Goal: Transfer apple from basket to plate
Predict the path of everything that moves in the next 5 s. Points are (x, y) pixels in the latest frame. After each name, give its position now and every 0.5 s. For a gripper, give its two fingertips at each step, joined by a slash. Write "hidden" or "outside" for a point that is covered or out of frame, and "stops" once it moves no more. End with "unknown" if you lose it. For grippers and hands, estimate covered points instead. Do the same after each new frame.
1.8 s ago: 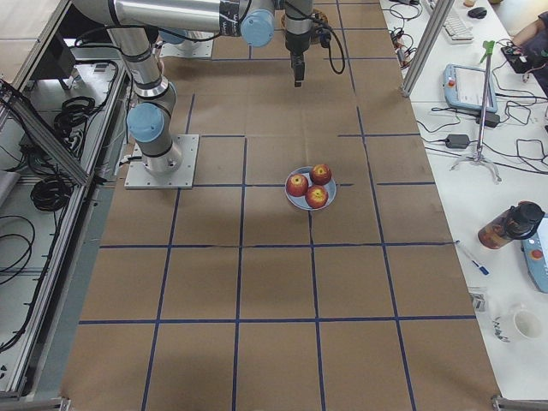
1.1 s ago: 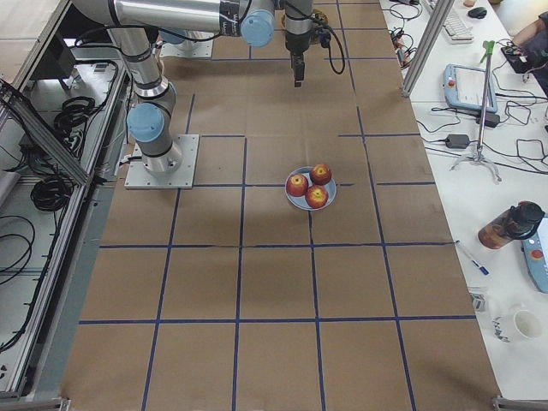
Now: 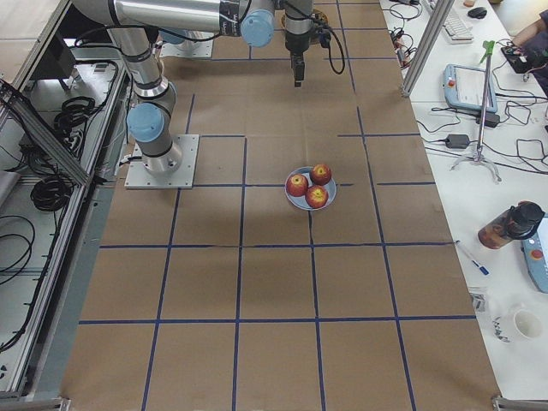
robot's left gripper: outside/(277, 3) outside/(280, 2) outside/(288, 6) (302, 11)/(299, 21) (306, 17)/(301, 27) (306, 21)/(302, 31) (306, 25)/(303, 30) (307, 20)/(305, 26) (298, 51)/(298, 58) (298, 76)/(298, 83) (300, 86)/(299, 94)

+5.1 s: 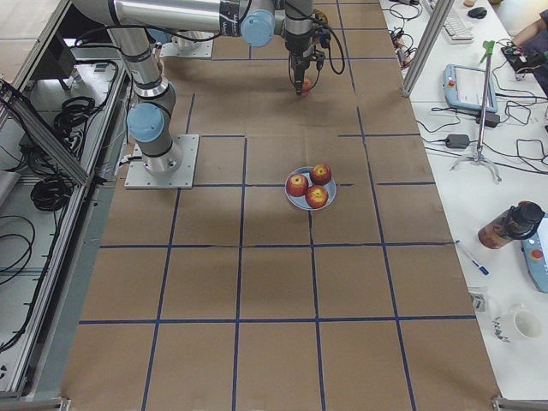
red-yellow apple: (303, 86) (303, 86) (303, 86) (303, 86) (303, 86) (303, 86) (303, 86) (303, 86) (305, 86) (311, 83) (316, 83)
robot's left gripper: (300, 86)/(299, 94) (301, 66)/(299, 79) (293, 19)/(291, 32) outside/(274, 5) outside/(271, 8) stops
robot's right gripper: (294, 70)/(297, 87) (294, 70)/(297, 87) (295, 69)/(297, 87) (296, 65)/(298, 82) (299, 58)/(301, 74) (302, 56)/(303, 71) (304, 70)/(305, 83) (303, 81)/(304, 94) (301, 87)/(302, 98) (307, 82)/(308, 90) (313, 84)/(314, 93)

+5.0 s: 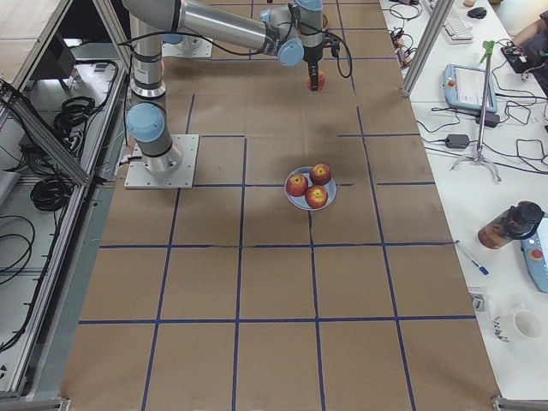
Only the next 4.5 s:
red-yellow apple: (316, 80) (315, 112) (315, 143) (314, 161) (313, 167) (313, 172) stops
robot's right gripper: (314, 83)/(315, 92) (310, 112)/(312, 122) (309, 145)/(314, 157) (309, 165)/(314, 177) (310, 172)/(315, 184) (309, 172)/(315, 187) (310, 164)/(319, 183) (310, 128)/(317, 148) (297, 84)/(299, 102) (291, 67)/(293, 84)

